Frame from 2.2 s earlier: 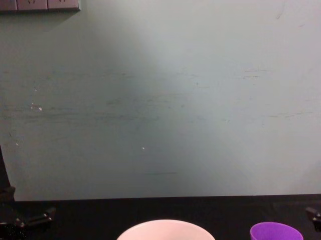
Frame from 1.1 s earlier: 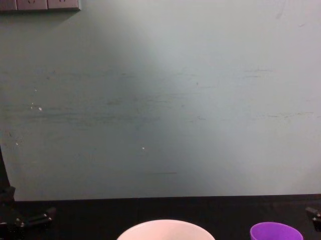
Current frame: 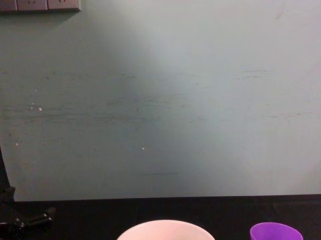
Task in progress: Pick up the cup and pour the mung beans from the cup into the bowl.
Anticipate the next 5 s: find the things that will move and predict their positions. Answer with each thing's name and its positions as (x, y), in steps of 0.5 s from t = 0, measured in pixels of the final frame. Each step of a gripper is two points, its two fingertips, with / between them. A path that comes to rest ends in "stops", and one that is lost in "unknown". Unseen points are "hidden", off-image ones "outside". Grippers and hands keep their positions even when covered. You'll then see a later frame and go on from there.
purple plastic cup: (276, 233) (276, 233) (276, 233) (275, 233) (274, 233) (274, 233) (274, 233) (274, 233) (272, 233) (272, 232) (277, 199)
right gripper: outside outside (305, 235)/(288, 239) (293, 231)/(273, 239) (282, 226)/(261, 239) (278, 229)/(260, 239) (275, 232)/(258, 239) (275, 232)/(258, 239) (273, 232)/(256, 239) (274, 230)/(256, 239) (277, 188)/(258, 198)

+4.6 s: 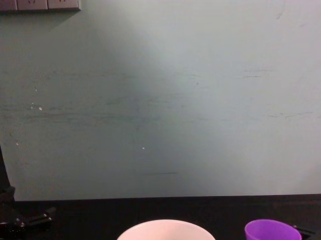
purple plastic cup: (272, 232) (278, 191) (279, 149) (277, 137) stops
right gripper: (274, 230)/(256, 239) (277, 178)/(259, 187) (276, 133)/(257, 137) (275, 121)/(256, 125) stops

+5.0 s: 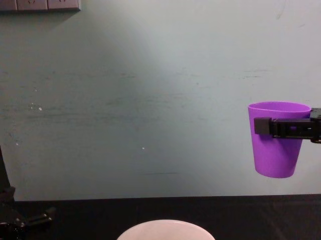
purple plastic cup: (278, 139) (278, 139) (278, 139) (278, 139) (278, 139) (278, 139) (278, 139) (278, 140) (279, 145) (249, 154) (234, 166)
right gripper: (275, 123)/(256, 125) (275, 123)/(256, 125) (275, 123)/(256, 125) (275, 123)/(256, 125) (275, 123)/(256, 125) (275, 123)/(256, 125) (275, 123)/(256, 125) (276, 124)/(256, 127) (276, 128)/(257, 133) (252, 136)/(228, 143) (236, 146)/(213, 161)

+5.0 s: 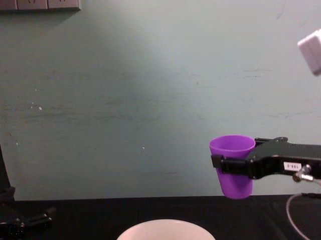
purple plastic cup: (234, 166) (230, 170) (223, 179) (217, 188) (211, 195) (207, 196) (207, 196) (207, 195) stops
mung beans: hidden (237, 176) hidden hidden hidden (213, 202) (210, 204) (207, 206) (207, 208) stops
right gripper: (236, 146)/(213, 161) (235, 151)/(212, 184) (224, 158)/(210, 193) (213, 165)/(207, 203) (203, 171)/(205, 211) (196, 172)/(207, 213) (194, 173)/(207, 214) (193, 174)/(208, 214) (192, 175)/(208, 214) stops

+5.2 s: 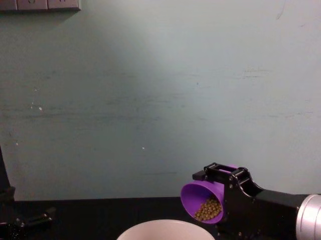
purple plastic cup: (209, 196) (207, 193) (205, 190) (204, 184) (212, 168) (253, 148) (268, 190) (270, 217) (268, 224) (273, 224) (268, 226)
mung beans: (209, 210) (203, 212) (199, 215) hidden hidden hidden hidden hidden hidden hidden hidden
right gripper: (194, 176)/(210, 216) (189, 177)/(206, 215) (185, 178)/(203, 214) (182, 176)/(202, 211) (194, 154)/(208, 194) (255, 129)/(236, 166) (273, 170)/(249, 197) (274, 200)/(252, 222) (271, 213)/(250, 233) (275, 214)/(255, 236) (271, 217)/(250, 239)

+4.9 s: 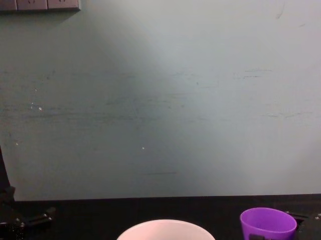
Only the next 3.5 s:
right gripper: (271, 216)/(250, 239) (270, 223)/(249, 239) (269, 224)/(248, 239) (271, 214)/(250, 237) (273, 205)/(253, 233) (292, 188)/(279, 210) (310, 170)/(304, 187) (320, 160)/(320, 173)

